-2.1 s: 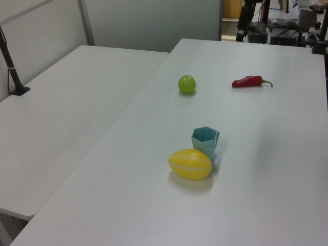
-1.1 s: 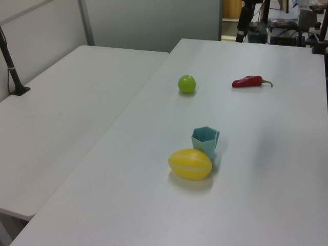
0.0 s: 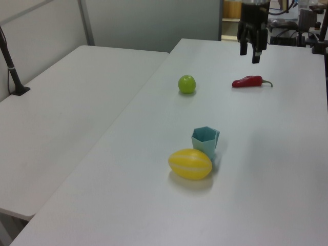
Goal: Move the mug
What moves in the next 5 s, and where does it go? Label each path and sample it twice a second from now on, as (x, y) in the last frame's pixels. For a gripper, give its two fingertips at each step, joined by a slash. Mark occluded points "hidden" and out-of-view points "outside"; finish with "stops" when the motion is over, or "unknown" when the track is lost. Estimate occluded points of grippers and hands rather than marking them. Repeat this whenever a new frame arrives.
light blue hexagonal mug: (206, 143) (206, 143) (206, 143) (206, 143) (206, 143) (204, 143) (202, 142) (201, 131) (203, 107) (221, 82) (239, 72)
gripper: (242, 55)/(253, 62) (236, 81)/(246, 88) (227, 100)/(238, 108) (219, 114)/(228, 122) (214, 129)/(221, 135) (214, 132)/(218, 135) (215, 132)/(218, 135) (213, 123)/(216, 126) (218, 98)/(221, 101) (238, 71)/(240, 73) (258, 63)/(259, 64)

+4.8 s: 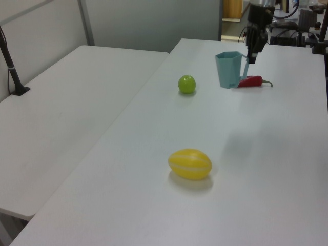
light blue hexagonal mug: (231, 69) (249, 75) (255, 88) (255, 98) stops
gripper: (249, 61)/(250, 63) (268, 67)/(268, 69) (274, 81)/(274, 83) (271, 94)/(272, 96) (272, 95)/(272, 98) (275, 95)/(275, 100) (278, 75)/(277, 83) (279, 40)/(271, 46) (271, 32)/(260, 38) (254, 27)/(246, 32) (243, 28)/(240, 35)

